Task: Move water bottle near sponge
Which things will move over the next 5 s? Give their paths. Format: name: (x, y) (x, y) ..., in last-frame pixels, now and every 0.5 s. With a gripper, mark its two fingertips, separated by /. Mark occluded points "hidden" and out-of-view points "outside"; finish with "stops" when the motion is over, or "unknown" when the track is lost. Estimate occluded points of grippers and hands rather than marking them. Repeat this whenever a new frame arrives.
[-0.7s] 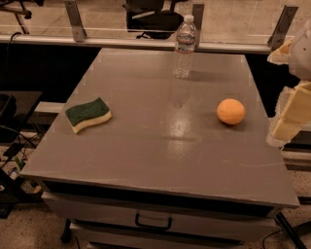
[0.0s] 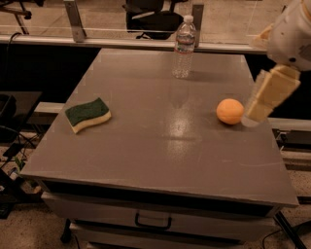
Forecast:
clear plastic water bottle: (184, 48) (184, 48) (184, 48) (184, 48) (184, 48) (184, 48) (183, 48) (184, 48) (190, 48) (198, 51) (207, 62)
robot gripper: (248, 122)/(252, 43) (218, 92)/(234, 33) (197, 67)/(220, 29) (185, 56)/(208, 31) (175, 49)/(200, 32) (167, 44)/(195, 33) (169, 41)/(191, 35) (175, 39)/(190, 35) (182, 38)/(196, 34) (190, 41)/(204, 37) (199, 52)/(212, 46)

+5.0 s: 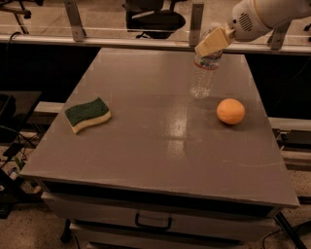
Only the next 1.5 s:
clear plastic water bottle: (207, 62) (209, 67) (210, 72) (211, 76)
robot gripper: (199, 52)/(212, 46) (200, 57)/(214, 51) (202, 63)/(215, 57) (203, 67)/(216, 60)

